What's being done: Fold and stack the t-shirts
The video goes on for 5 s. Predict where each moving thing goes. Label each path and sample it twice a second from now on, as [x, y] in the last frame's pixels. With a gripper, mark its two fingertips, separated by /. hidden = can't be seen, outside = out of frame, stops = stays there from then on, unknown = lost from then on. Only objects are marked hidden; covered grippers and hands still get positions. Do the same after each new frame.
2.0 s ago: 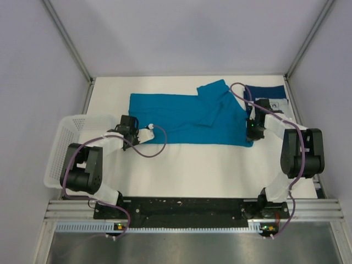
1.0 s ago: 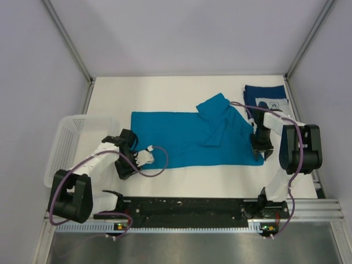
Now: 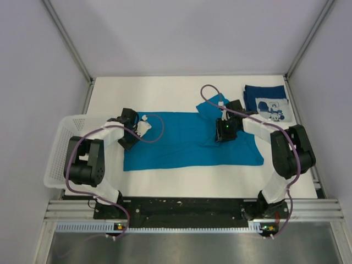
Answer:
teal t-shirt: [195, 138] [195, 138] [195, 138] [195, 138] [195, 138] [195, 138] [195, 138] [194, 139] [194, 140] [191, 149] [191, 149]
robot's left gripper: [126, 148]/[128, 150] [126, 148]/[128, 150] [126, 148]/[128, 150] [126, 148]/[128, 150] [127, 118]/[134, 125] [130, 108]/[137, 116] [135, 114]/[137, 115] [133, 119]/[133, 119] [128, 119]/[128, 119] [127, 131]/[127, 131] [126, 139]/[128, 142]
robot's right gripper: [216, 141]/[222, 141] [218, 144]/[218, 144] [212, 136]/[212, 136] [202, 130]/[206, 130] [204, 92]/[215, 89] [215, 93]/[224, 92] [216, 97]/[221, 97] [217, 102]/[217, 102] [233, 107]/[233, 107] [247, 139]/[247, 139] [245, 150]/[247, 147]

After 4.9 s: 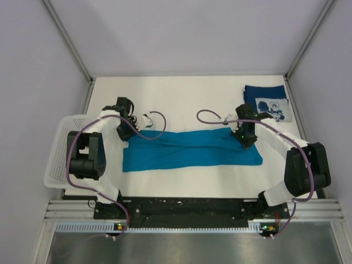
teal t-shirt: [191, 149] [191, 149] [189, 152] [186, 156] [183, 161] [183, 161] [183, 161] [183, 159] [185, 156] stops
robot's left gripper: [127, 139]/[127, 141] [126, 136]/[128, 142] [134, 136]/[137, 142] [136, 134]/[139, 140] [147, 133]/[150, 141] [129, 114]/[136, 121] [131, 124]/[135, 128] [131, 129]/[131, 129] [125, 136]/[125, 136] [126, 139]/[126, 139] [126, 140]/[126, 140]
robot's right gripper: [245, 148]/[247, 147] [231, 141]/[239, 134] [218, 147]/[223, 145] [211, 161]/[217, 158] [210, 165]/[217, 161] [233, 150]/[245, 151] [236, 160]/[246, 163] [242, 145]/[242, 145] [237, 128]/[237, 128] [238, 127]/[245, 128] [238, 153]/[238, 153]

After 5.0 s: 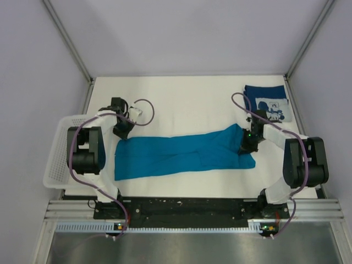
teal t-shirt: [186, 153] [187, 154] [187, 154] [190, 154] [191, 153] [191, 153] [190, 147] [180, 143] [178, 142] [178, 142] [184, 136]
robot's left gripper: [126, 140]/[126, 140] [126, 140]/[126, 140] [126, 140]/[126, 140] [126, 142]/[126, 142] [126, 135]/[131, 139] [134, 138]/[136, 139] [132, 141]/[132, 141] [126, 153]/[128, 156] [121, 152]/[125, 156] [125, 147]/[130, 152] [149, 153]/[152, 161]
robot's right gripper: [239, 153]/[239, 153] [238, 142]/[243, 143] [236, 139]/[236, 139] [242, 138]/[243, 138] [241, 127]/[247, 128] [244, 129]/[244, 130] [241, 120]/[241, 120] [210, 95]/[216, 97] [232, 89]/[242, 92] [233, 115]/[234, 115] [222, 79]/[227, 82]

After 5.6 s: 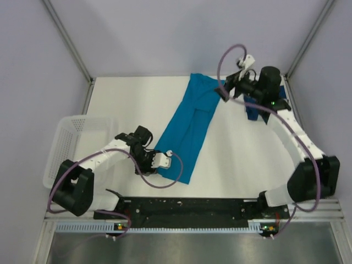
teal t-shirt: [190, 129] [190, 129] [189, 129] [191, 129] [195, 130] [196, 131] [197, 127] [199, 118] [199, 114] stops
robot's left gripper: [150, 165]/[148, 175] [149, 170]/[149, 170] [149, 179]/[149, 179] [146, 168]/[144, 175] [166, 166]/[159, 183] [165, 172]/[164, 174] [171, 158]/[171, 158] [178, 126]/[178, 126] [177, 120]/[177, 120] [175, 115]/[178, 119] [176, 106]/[179, 112]
robot's right gripper: [214, 89]/[226, 79] [196, 179]/[191, 161] [190, 187]/[185, 178] [189, 178]/[189, 177] [203, 184]/[202, 184] [205, 184]/[205, 184] [204, 167]/[204, 167] [211, 131]/[211, 131] [210, 123]/[211, 122] [212, 121]/[213, 117] [216, 115]/[220, 108]

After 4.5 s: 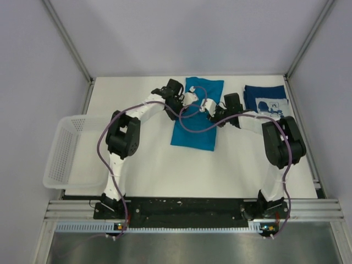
teal t-shirt: [199, 114] [199, 114] [199, 114] [198, 115] [198, 121] [196, 132] [194, 140] [195, 139] stops
robot's left gripper: [175, 115]/[178, 119] [176, 106]/[179, 111] [177, 136]/[176, 146] [174, 142]/[173, 149] [172, 148]/[172, 148] [164, 156]/[164, 156] [172, 125]/[172, 125] [180, 116]/[180, 116] [180, 113]/[182, 116] [172, 106]/[178, 111] [171, 135]/[175, 137]
robot's right gripper: [212, 121]/[213, 117] [216, 114]/[220, 107] [210, 151]/[210, 141] [210, 152]/[210, 148] [213, 153]/[213, 153] [216, 161]/[216, 161] [220, 131]/[220, 131] [222, 126]/[222, 126] [221, 120]/[223, 119] [224, 118]/[235, 119] [208, 134]/[217, 139]

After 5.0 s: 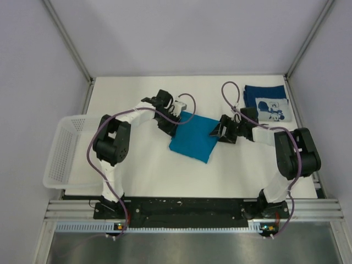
teal t-shirt: [196, 136] [196, 136] [201, 129] [225, 114] [246, 105] [251, 102] [257, 99] [261, 99] [261, 101] [266, 101] [267, 101]
robot's left gripper: [171, 134]/[175, 137] [174, 138]/[175, 139] [162, 128]/[169, 131] [153, 121]/[161, 126] [153, 122]/[160, 126] stops
robot's right gripper: [209, 135]/[218, 140] [209, 135]/[209, 135] [215, 123]/[216, 123] [237, 105]/[238, 105] [254, 92]/[254, 92] [264, 85]/[264, 85] [269, 85]/[270, 85] [279, 85]/[280, 84] [280, 92]/[280, 92] [284, 95]/[298, 89] [270, 77]/[273, 76]

